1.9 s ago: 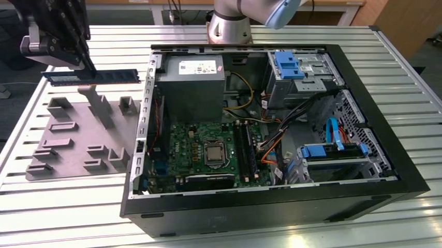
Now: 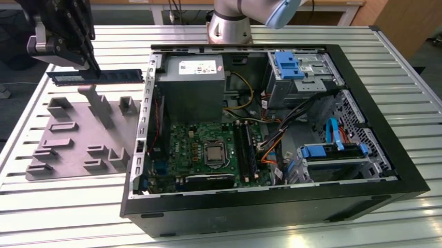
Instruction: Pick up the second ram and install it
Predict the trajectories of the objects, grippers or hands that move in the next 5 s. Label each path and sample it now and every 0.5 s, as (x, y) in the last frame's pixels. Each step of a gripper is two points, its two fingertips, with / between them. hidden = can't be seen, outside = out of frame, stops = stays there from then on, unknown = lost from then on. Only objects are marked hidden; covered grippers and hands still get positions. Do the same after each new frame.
blue RAM stick: (96, 77) (98, 77) (99, 77) (101, 77) (103, 76) (104, 76) (106, 76) (107, 76) (108, 76) (110, 76) (113, 76)
gripper: (93, 86)/(93, 88) (95, 86)/(94, 88) (96, 86)/(96, 88) (98, 86)/(97, 88) (100, 86)/(99, 88) (102, 86)/(101, 88) (103, 86)/(103, 88) (105, 86)/(104, 88) (106, 86)/(105, 88) (107, 86)/(106, 88) (109, 86)/(109, 88)

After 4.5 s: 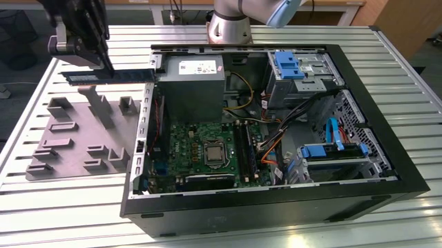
blue RAM stick: (110, 76) (113, 76) (116, 76) (119, 76) (121, 76) (124, 76) (127, 76) (129, 76) (132, 76) (136, 76) (141, 76)
gripper: (107, 86)/(106, 88) (109, 86)/(109, 88) (113, 85)/(113, 87) (116, 85)/(116, 87) (119, 85)/(118, 87) (119, 85)/(119, 87) (120, 85)/(120, 87) (123, 85)/(122, 87) (129, 84)/(129, 86) (134, 84)/(133, 86) (137, 84)/(136, 86)

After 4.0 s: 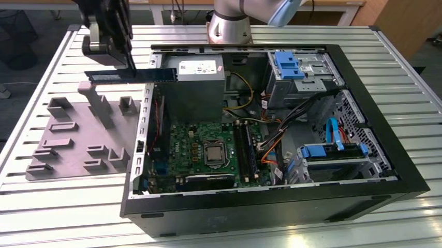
blue RAM stick: (132, 76) (136, 76) (141, 76) (145, 76) (150, 76) (156, 75) (162, 75) (167, 75) (172, 75) (177, 75) (184, 74)
gripper: (129, 84)/(129, 86) (134, 84)/(133, 86) (137, 84)/(136, 86) (140, 84)/(140, 86) (147, 83)/(147, 85) (153, 83)/(153, 85) (158, 83)/(158, 85) (164, 83)/(163, 85) (169, 82)/(169, 84) (175, 82)/(174, 84) (182, 82)/(182, 84)

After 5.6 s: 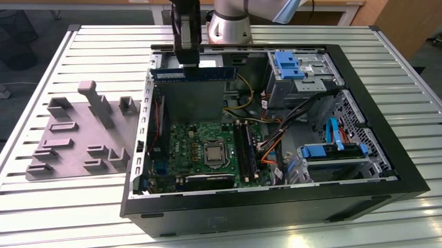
blue RAM stick: (193, 74) (202, 74) (210, 74) (219, 74) (228, 74) (238, 74) (247, 74) (253, 74) stops
gripper: (192, 81)/(192, 83) (199, 81)/(199, 83) (207, 80)/(207, 82) (216, 80)/(216, 82) (225, 80)/(225, 81) (233, 79)/(234, 81) (246, 78)/(246, 80) (250, 78)/(250, 80) stops

